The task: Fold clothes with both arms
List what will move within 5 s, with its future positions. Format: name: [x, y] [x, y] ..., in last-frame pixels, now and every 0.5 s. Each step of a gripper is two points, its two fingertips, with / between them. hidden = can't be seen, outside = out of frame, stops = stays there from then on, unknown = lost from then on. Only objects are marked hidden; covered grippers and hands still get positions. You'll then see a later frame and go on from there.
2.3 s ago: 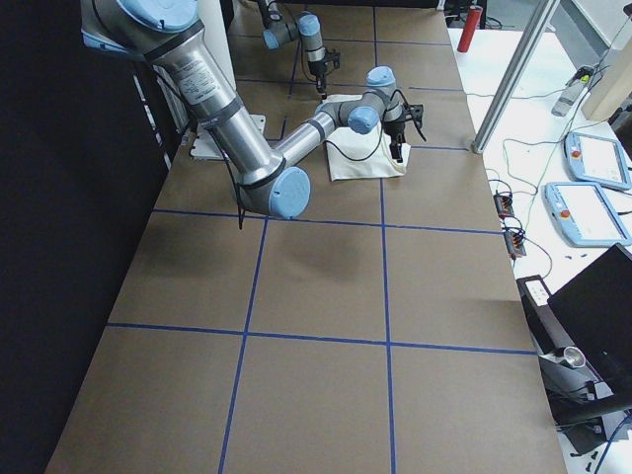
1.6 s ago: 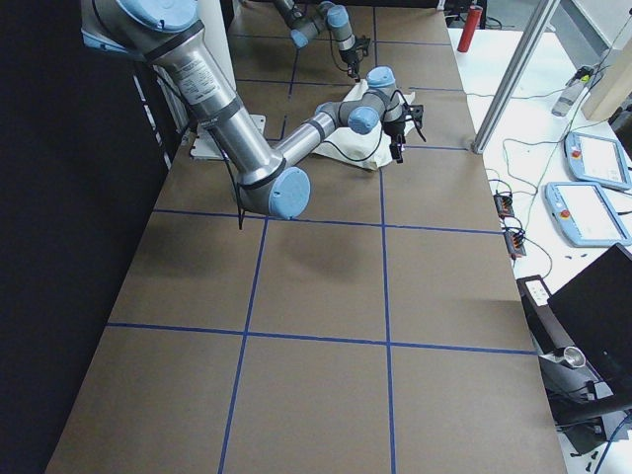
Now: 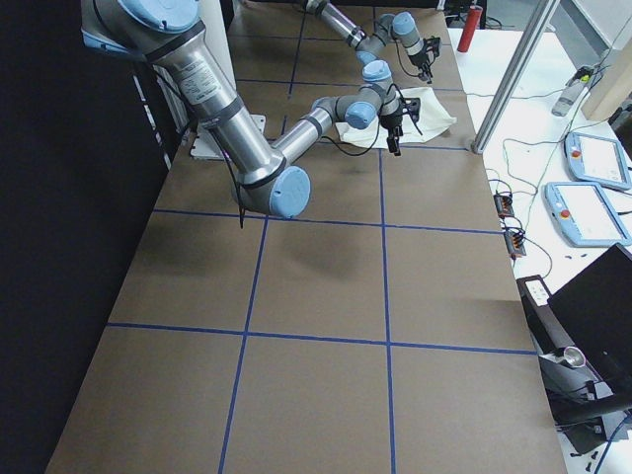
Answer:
cream-white shirt: [397, 118] [397, 118] [397, 118] [397, 118] [397, 118] [397, 118] [396, 118] [388, 122] [374, 133] [361, 143] [358, 144]
robot's left gripper: [431, 77]/[429, 84] [424, 65]/[420, 77] stops
robot's right gripper: [399, 136]/[397, 154] [387, 126]/[382, 143] [382, 132]/[378, 145] [376, 140]/[374, 149] [373, 142]/[372, 149] [373, 145]/[373, 145] [373, 143]/[373, 143] [362, 146]/[362, 146] [337, 151]/[337, 151] [320, 160]/[320, 160] [314, 158]/[313, 161]

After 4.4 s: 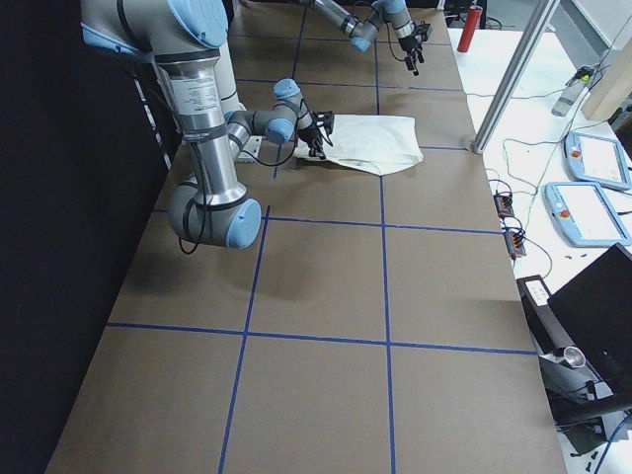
robot's left gripper: [422, 64]/[417, 76] [422, 64]/[417, 76] [417, 67]/[410, 77] [410, 62]/[403, 72] [393, 50]/[386, 59] stops
robot's right gripper: [323, 159]/[323, 159] [314, 159]/[314, 161] [317, 142]/[318, 156] [323, 125]/[325, 143] [321, 121]/[325, 138] [306, 136]/[315, 146] [292, 149]/[298, 154] [291, 153]/[294, 157] [291, 154]/[291, 154] [284, 147]/[290, 155] [284, 152]/[290, 159]

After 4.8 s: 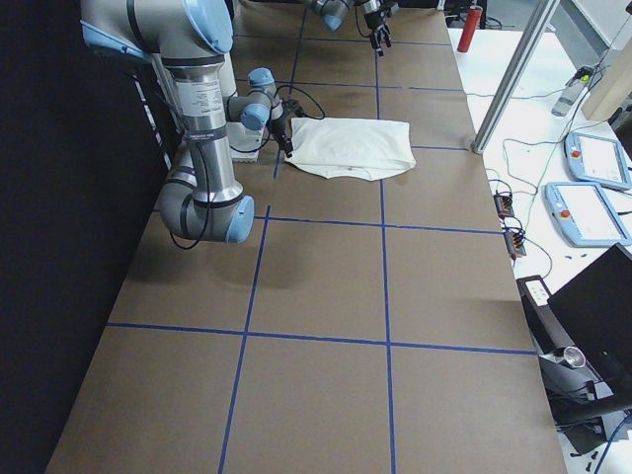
robot's left gripper: [389, 49]/[382, 57] [389, 49]/[382, 57] [389, 49]/[382, 57] [389, 48]/[382, 57] [390, 48]/[382, 57] [390, 48]/[382, 57] [377, 50]/[374, 54] [340, 79]/[345, 77] [303, 108]/[309, 107] [294, 120]/[300, 121] [293, 122]/[298, 123]
robot's right gripper: [284, 150]/[290, 158] [286, 155]/[288, 157] [288, 155]/[288, 156] [288, 168]/[288, 168] [283, 170]/[283, 170] [289, 157]/[287, 170] [307, 141]/[301, 162] [318, 139]/[309, 160] stops

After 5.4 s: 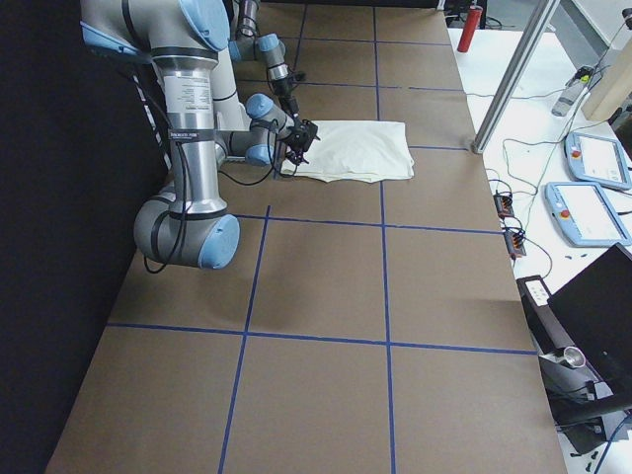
robot's right gripper: [319, 141]/[308, 162] [319, 141]/[308, 162] [319, 141]/[308, 162] [318, 143]/[307, 164] [310, 142]/[298, 157] [302, 154]/[289, 165] [299, 154]/[286, 165] [297, 156]/[283, 167] [296, 156]/[283, 167] [298, 155]/[288, 163] [297, 158]/[292, 163]

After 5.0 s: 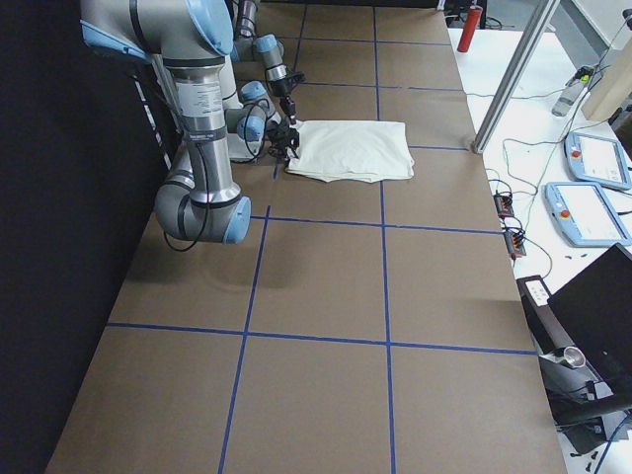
cream-white shirt: [351, 151] [337, 146] [323, 140] [309, 135] [313, 137] [318, 140] [322, 143] [325, 145] stops
robot's left gripper: [294, 126]/[295, 126] [295, 124]/[295, 125] [295, 111]/[295, 111] [287, 77]/[287, 77] [294, 74]/[295, 74] [323, 86]/[323, 86] [343, 98]/[344, 99] [352, 110]/[353, 111] stops
robot's right gripper: [298, 158]/[291, 163] [296, 160]/[295, 160] [294, 141]/[294, 142] [280, 116]/[279, 117] [287, 116]/[286, 117] [313, 125]/[313, 126] [333, 140]/[332, 141] [338, 148]/[338, 148] [341, 151]/[340, 151] stops

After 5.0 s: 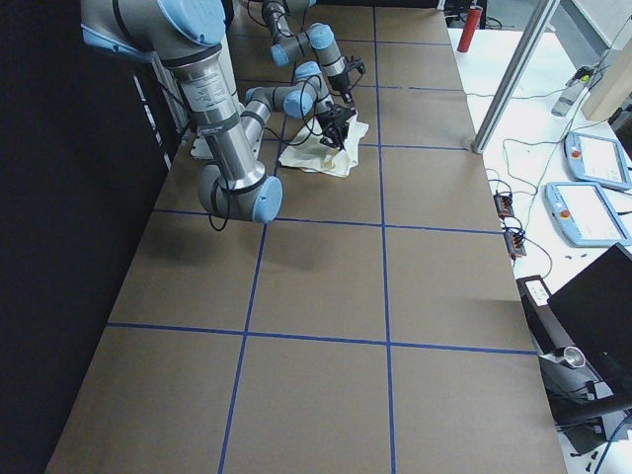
robot's left gripper: [354, 114]/[355, 115] [357, 101]/[358, 108] [355, 87]/[355, 96] [355, 87]/[355, 95] [355, 87]/[355, 95] [354, 87]/[354, 96] [353, 92]/[352, 99] [344, 104]/[341, 109] [336, 110]/[333, 115] [331, 113]/[329, 117] [330, 116]/[329, 117]
robot's right gripper: [344, 153]/[343, 154] [347, 139]/[337, 150] [333, 133]/[324, 148] [327, 146]/[322, 159] [332, 154]/[327, 166] [363, 160]/[358, 172] [391, 156]/[385, 170] [394, 150]/[388, 165] stops

